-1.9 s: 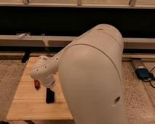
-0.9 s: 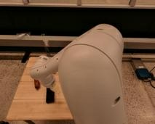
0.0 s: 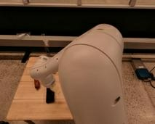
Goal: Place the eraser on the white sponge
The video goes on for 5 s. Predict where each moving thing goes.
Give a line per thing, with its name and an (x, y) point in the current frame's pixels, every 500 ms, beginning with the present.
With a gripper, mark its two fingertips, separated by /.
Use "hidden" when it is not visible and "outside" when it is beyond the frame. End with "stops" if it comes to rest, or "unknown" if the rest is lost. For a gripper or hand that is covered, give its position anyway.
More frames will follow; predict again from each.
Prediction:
black eraser: (50, 96) (50, 96) (50, 96) (50, 96) (50, 96) (50, 96) (50, 96) (50, 96) (49, 93) (48, 88) (52, 85)
robot's right gripper: (58, 94)/(43, 86) (58, 94)/(43, 86) (57, 93)/(41, 88) (56, 94)/(40, 90) (56, 95)/(40, 93) (57, 96)/(40, 94) (57, 96)/(42, 95) (54, 96)/(46, 96) (51, 94)/(47, 93) (50, 89)/(46, 88) (54, 85)/(50, 84)

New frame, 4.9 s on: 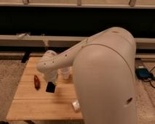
black eraser: (51, 85) (54, 84) (54, 80) (54, 75) (55, 70) (53, 69) (51, 68) (50, 68) (49, 68) hidden hidden
robot's right gripper: (54, 85)/(49, 85) (56, 84)/(52, 82) (56, 80)/(52, 79) (56, 75)/(52, 74) (57, 71)/(54, 69) (52, 69)/(48, 68) (53, 69)/(50, 68) (52, 69)/(48, 68) (50, 69)/(47, 68) stops

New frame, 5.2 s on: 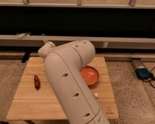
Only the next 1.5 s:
robot's right gripper: (52, 68)/(45, 66) (56, 69)/(42, 65) stops

